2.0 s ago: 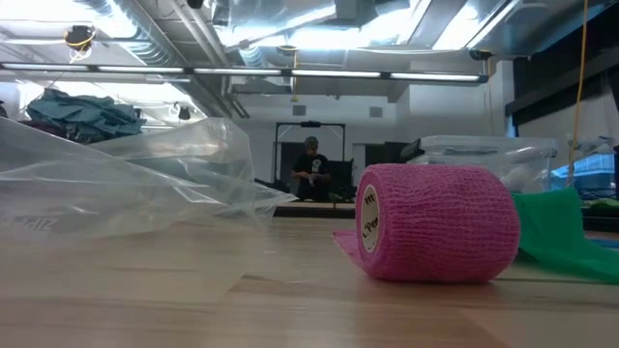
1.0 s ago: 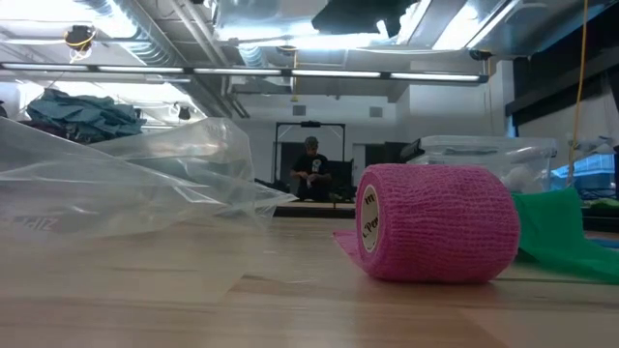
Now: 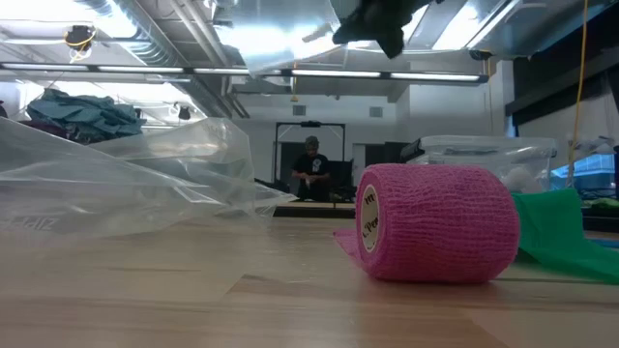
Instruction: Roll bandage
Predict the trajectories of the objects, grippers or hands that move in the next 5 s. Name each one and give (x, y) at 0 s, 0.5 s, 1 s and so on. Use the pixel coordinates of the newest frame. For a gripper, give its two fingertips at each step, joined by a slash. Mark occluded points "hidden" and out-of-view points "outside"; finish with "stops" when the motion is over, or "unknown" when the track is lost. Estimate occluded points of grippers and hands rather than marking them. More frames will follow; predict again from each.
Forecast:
small clear zip bag: (280, 23) (315, 85) (307, 50) (314, 42) (325, 41) (321, 30) (322, 29) (323, 32) (320, 13) (319, 51) (327, 63)
robot's left gripper: outside outside (265, 49)/(270, 32) (271, 38)/(274, 20) (270, 37)/(273, 23) (270, 34)/(269, 17) (268, 34)/(267, 24) (268, 29)/(268, 29) (268, 27)/(268, 27) (262, 40)/(262, 40) (260, 31)/(260, 31)
robot's right gripper: (335, 42)/(335, 42) (340, 43)/(340, 43) (336, 8)/(336, 8) outside outside outside outside outside outside outside outside

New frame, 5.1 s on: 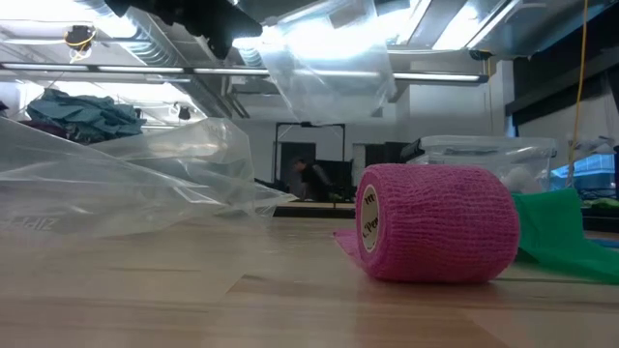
small clear zip bag: (329, 61) (325, 68) (321, 75) (317, 78) (316, 82) (313, 86) (301, 89) (282, 91) (275, 88) (275, 85) (277, 82)
robot's left gripper: (260, 29)/(260, 29) (261, 28)/(261, 28) (260, 25)/(260, 25) (256, 31)/(256, 31) (256, 31)/(256, 31) (256, 31)/(256, 31) (250, 31)/(250, 31) (233, 18)/(233, 17) stops
robot's right gripper: outside outside/(271, 5) (263, 21)/(265, 26) (263, 21)/(264, 23) (267, 27)/(268, 30) (267, 27)/(268, 30) (270, 34)/(270, 35) (271, 38)/(272, 38) (265, 26)/(266, 28) (261, 16)/(263, 21) (259, 10)/(261, 15)

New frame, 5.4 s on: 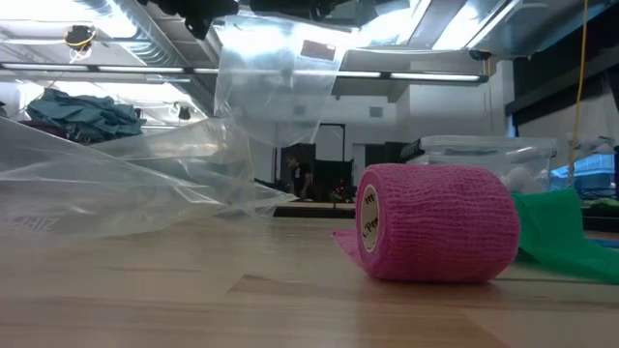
small clear zip bag: (279, 79) (279, 78) (271, 75) (270, 66) (271, 65) (272, 64) (272, 67) (265, 74) (258, 81) (254, 85) (252, 83)
robot's left gripper: (236, 7)/(236, 7) (235, 4)/(235, 4) (234, 3)/(234, 3) outside outside outside outside outside outside stops
robot's right gripper: (252, 7)/(256, 12) (253, 9)/(255, 12) (258, 21)/(259, 24) (256, 16)/(256, 17) (252, 6)/(255, 11) outside outside (253, 7)/(253, 8) (261, 24)/(261, 25) (296, 36)/(295, 38) (314, 41)/(312, 43)

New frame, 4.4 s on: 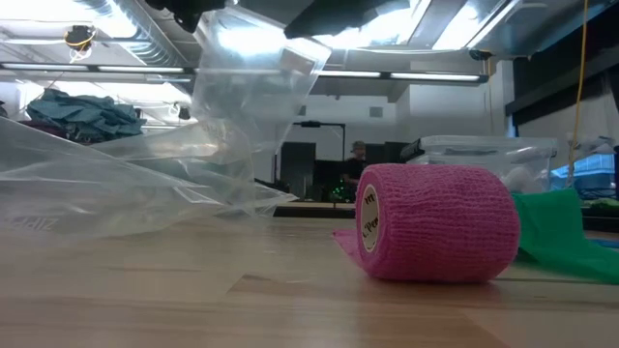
small clear zip bag: (254, 85) (252, 83) (250, 81) (248, 78) (247, 74) (249, 71) (250, 69) (253, 63) (251, 63) (237, 57) (226, 51)
robot's left gripper: (222, 1)/(222, 1) (222, 1)/(222, 1) (222, 0)/(222, 0) (222, 0)/(222, 0) outside outside outside outside outside outside outside
robot's right gripper: (289, 33)/(288, 35) (313, 42)/(312, 43) (313, 43)/(312, 44) (307, 32)/(303, 38) (292, 16)/(292, 22) (290, 12)/(291, 19) (286, 5)/(287, 11) (284, 3)/(285, 10) (284, 10)/(285, 17) (274, 28)/(274, 36) (278, 42)/(278, 42)

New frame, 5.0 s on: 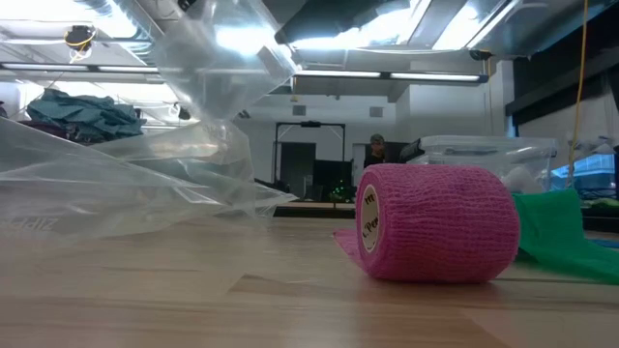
small clear zip bag: (226, 51) (246, 79) (257, 93) (284, 100) (321, 93) (337, 80) (346, 68) (349, 56) (349, 48) (348, 40) (348, 39)
robot's left gripper: outside outside (286, 8)/outside (285, 19)/(283, 4) (300, 49)/(297, 36) (358, 96)/(363, 78) (420, 134)/(437, 104) (424, 183)/(441, 164) (424, 168)/(442, 161) (450, 182)/(471, 177) (451, 206)/(471, 206)
robot's right gripper: (278, 42)/(278, 42) (296, 63)/(296, 63) (298, 65)/(298, 65) (328, 86)/(328, 86) (351, 63)/(351, 63) (362, 34)/(362, 34) (365, 17)/(365, 17) (363, 23)/(363, 23) (362, 22)/(362, 22) stops

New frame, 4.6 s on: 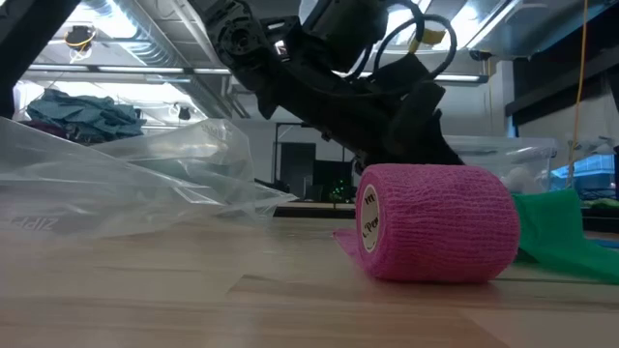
small clear zip bag: (348, 39) (348, 39) (348, 40) (353, 58) (357, 76) (350, 81) (345, 81) (349, 83) (344, 82) (349, 82) (335, 69)
purple bandage roll: hidden hidden (503, 196) (461, 140) (389, 53) (353, 29) (351, 24) (344, 26) (338, 36) (342, 37) (340, 42)
robot's left gripper: (450, 186)/(471, 181) (456, 205)/(477, 205) (472, 218)/(480, 219) (455, 144)/(456, 144) (362, 35)/(362, 35) (331, 37)/(331, 37) (339, 16)/(339, 16) (326, 24)/(326, 24) (320, 37)/(320, 37) (327, 38)/(327, 38) (324, 42)/(324, 42)
robot's right gripper: (359, 20)/(359, 20) (359, 20)/(359, 20) (359, 21)/(359, 21) (368, 26)/(368, 26) (376, 34)/(376, 34) (365, 46)/(365, 46) (366, 47)/(366, 47) (365, 46)/(365, 46) (353, 38)/(353, 38) stops

